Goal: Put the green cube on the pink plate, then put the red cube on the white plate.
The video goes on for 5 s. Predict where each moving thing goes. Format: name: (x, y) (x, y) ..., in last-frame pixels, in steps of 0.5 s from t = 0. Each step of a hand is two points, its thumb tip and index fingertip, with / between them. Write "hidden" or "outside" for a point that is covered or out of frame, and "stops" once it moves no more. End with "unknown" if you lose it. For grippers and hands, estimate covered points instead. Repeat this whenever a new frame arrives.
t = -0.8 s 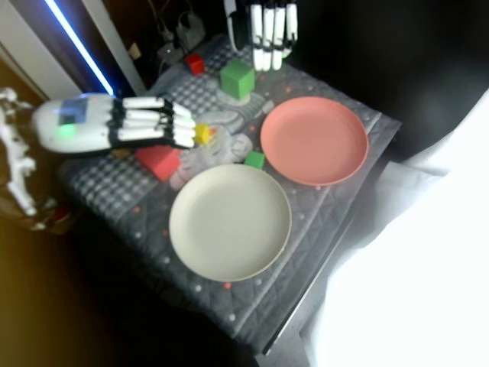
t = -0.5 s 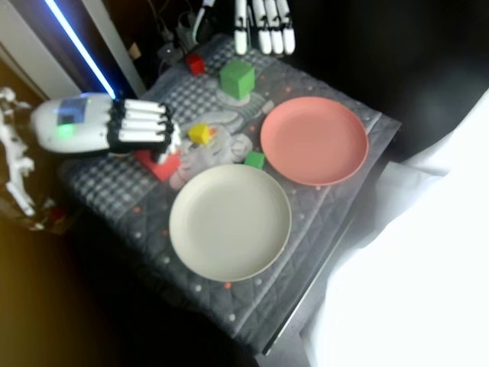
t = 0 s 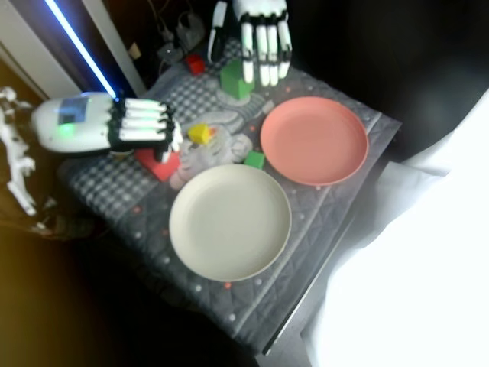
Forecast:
large green cube: (237, 80) (238, 80) (239, 80) (246, 71) (268, 72) (301, 81) (302, 102) (297, 121) stops
left robot hand: (157, 154)/(177, 128) (157, 154)/(177, 128) (157, 154)/(177, 128) (158, 154)/(179, 127) (160, 155)/(180, 128) (161, 156)/(182, 130) (162, 156)/(183, 129) (163, 155)/(185, 129) (162, 155)/(187, 136) (160, 155)/(189, 142) (160, 155)/(193, 146)
right robot hand: (212, 61)/(249, 81) (219, 65)/(248, 90) (226, 70)/(247, 98) (233, 61)/(255, 89) (254, 62)/(282, 90) (284, 73)/(319, 101) (285, 94)/(336, 120) (277, 108)/(343, 131) (266, 86)/(330, 99) (254, 64)/(317, 68) (246, 47)/(307, 42)

